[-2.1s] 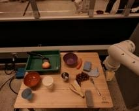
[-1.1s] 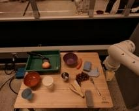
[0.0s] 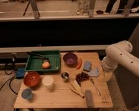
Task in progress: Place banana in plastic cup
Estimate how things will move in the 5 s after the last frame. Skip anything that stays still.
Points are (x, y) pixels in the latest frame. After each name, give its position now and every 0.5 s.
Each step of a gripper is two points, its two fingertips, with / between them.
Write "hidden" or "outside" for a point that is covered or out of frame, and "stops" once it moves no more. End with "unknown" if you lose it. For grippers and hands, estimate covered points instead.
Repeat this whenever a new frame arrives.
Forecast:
robot's right gripper: (105, 81)/(100, 66) (103, 82)/(97, 66) (101, 83)/(94, 67) (97, 85)/(90, 70) (94, 88)/(87, 72) (90, 91)/(83, 75) (85, 93)/(78, 78) (81, 95)/(75, 79) (79, 96)/(73, 81) stops

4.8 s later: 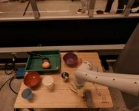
yellow banana: (76, 89) (76, 89) (76, 89) (75, 89) (75, 88) (74, 86) (72, 83) (69, 82) (67, 80) (64, 79) (61, 79)
robot's right gripper: (78, 96)/(73, 82) (78, 96)/(72, 82) (77, 96)/(72, 83) (75, 93)/(73, 86) (75, 87)/(74, 86) (74, 85)/(74, 84) (72, 83)/(72, 82) (70, 81)/(70, 80) (68, 80)/(68, 78) (65, 79)/(64, 78) (61, 80)/(60, 78)

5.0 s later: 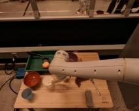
yellow banana: (61, 79) (57, 78) (54, 75) (49, 77) (44, 79) (39, 81) (34, 83) (33, 83) (32, 84) (32, 84) (31, 85)
robot's right gripper: (61, 80)/(60, 78) (58, 79)/(57, 77) (55, 76)/(55, 75) (48, 83)/(47, 82) (40, 86)/(39, 85) (37, 86)/(35, 84) (37, 86)/(31, 80) (33, 83)/(32, 83) (31, 84)/(30, 83) (30, 84)/(29, 84) (29, 85)/(28, 84)

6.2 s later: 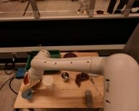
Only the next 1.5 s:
yellow banana: (30, 86) (26, 90) (22, 94) (19, 96)
robot's right gripper: (30, 85)/(29, 84) (27, 89)/(26, 88) (23, 92)/(22, 91) (24, 97)/(13, 93)

